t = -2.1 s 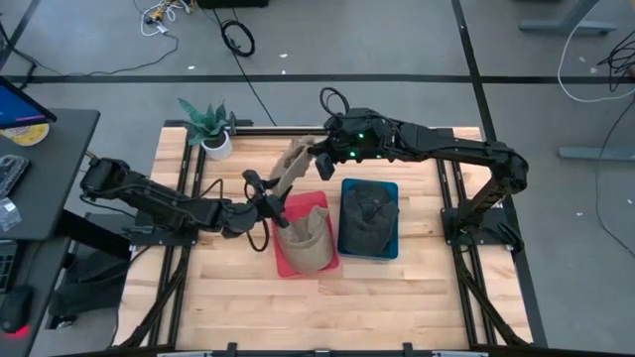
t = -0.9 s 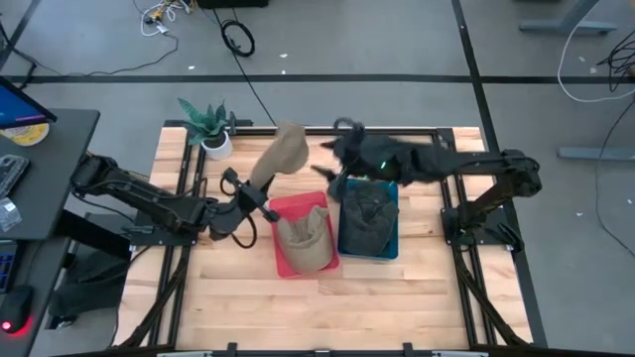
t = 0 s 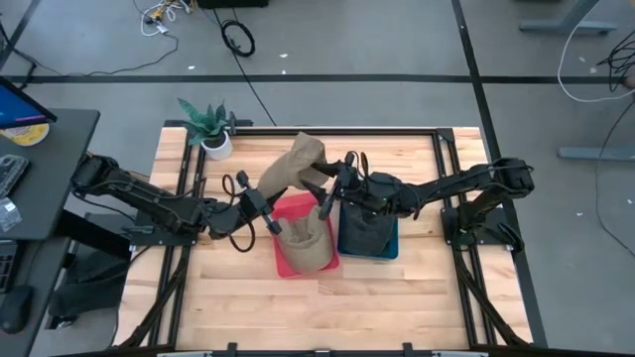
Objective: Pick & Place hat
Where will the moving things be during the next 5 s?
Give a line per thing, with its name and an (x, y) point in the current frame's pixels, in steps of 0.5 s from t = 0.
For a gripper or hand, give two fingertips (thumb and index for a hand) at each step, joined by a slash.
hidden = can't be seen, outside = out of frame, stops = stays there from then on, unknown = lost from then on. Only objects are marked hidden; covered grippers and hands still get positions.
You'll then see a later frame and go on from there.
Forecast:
beige cap: (295, 165) (299, 166) (303, 167) (303, 169) (302, 171) (310, 166) (312, 184) (306, 210) (301, 225) stops
robot's left gripper: (286, 186)/(286, 187) (288, 186)/(288, 186) (298, 189)/(299, 190) (299, 189)/(299, 190) (298, 190)/(300, 194) (293, 190)/(300, 206) (271, 193)/(276, 209) (259, 190)/(263, 206) (251, 182)/(253, 197) stops
robot's right gripper: (301, 180)/(309, 164) (298, 186)/(305, 171) (297, 187)/(303, 172) (298, 185)/(301, 178) (299, 184)/(299, 183) (307, 179)/(307, 178) (318, 198)/(318, 197) (317, 219)/(317, 219) (307, 234)/(307, 234) (307, 229)/(307, 228) (307, 228)/(307, 228)

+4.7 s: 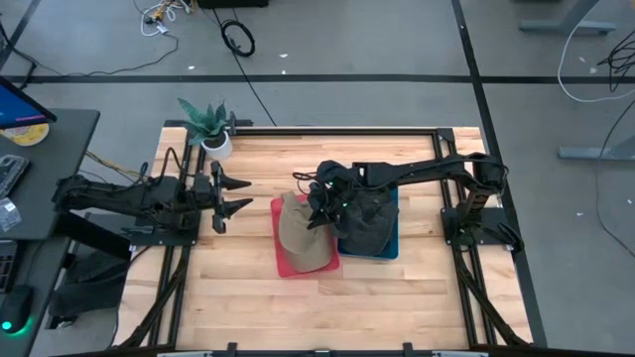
robot's left gripper: (252, 184)/(253, 198) (252, 184)/(253, 198) (251, 183)/(253, 198) (251, 180)/(253, 194) (251, 180)/(253, 194) (251, 179)/(253, 194) (251, 181)/(253, 195) (253, 185)/(253, 200) (253, 186)/(254, 201) (247, 182)/(248, 197) (231, 181)/(232, 196)
robot's right gripper: (309, 229)/(308, 228) (308, 225)/(308, 225) (311, 231)/(311, 231) (308, 238)/(308, 238) (307, 238)/(306, 232) (309, 234)/(306, 221) (310, 210)/(309, 192) (339, 204)/(336, 184) (379, 199)/(376, 177) (414, 199)/(412, 177) (423, 198)/(423, 176)

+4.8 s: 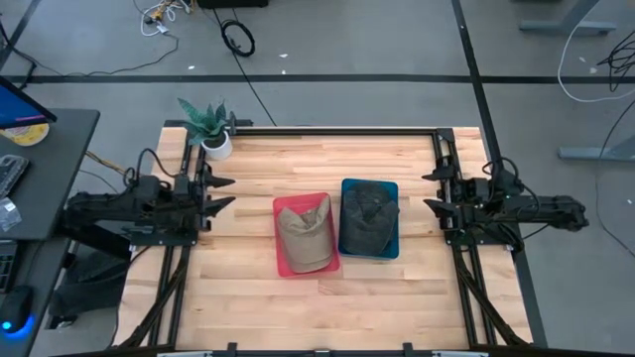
robot's left gripper: (236, 181)/(236, 196) (234, 184)/(234, 199) (241, 191)/(241, 206) (245, 195)/(245, 209) (245, 188)/(248, 201) stops
robot's right gripper: (424, 200)/(422, 177) (424, 200)/(423, 178) (412, 204)/(412, 183) (393, 205)/(394, 187) (391, 201)/(394, 184) stops

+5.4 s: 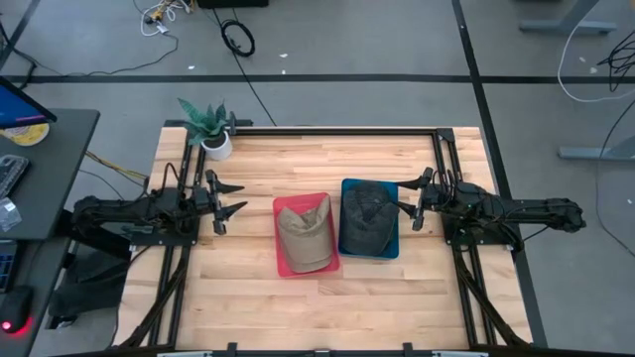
human hand: outside outside outside outside (0, 328)/(6, 314) (1, 311)/(16, 299) (1, 298)/(24, 288) stops

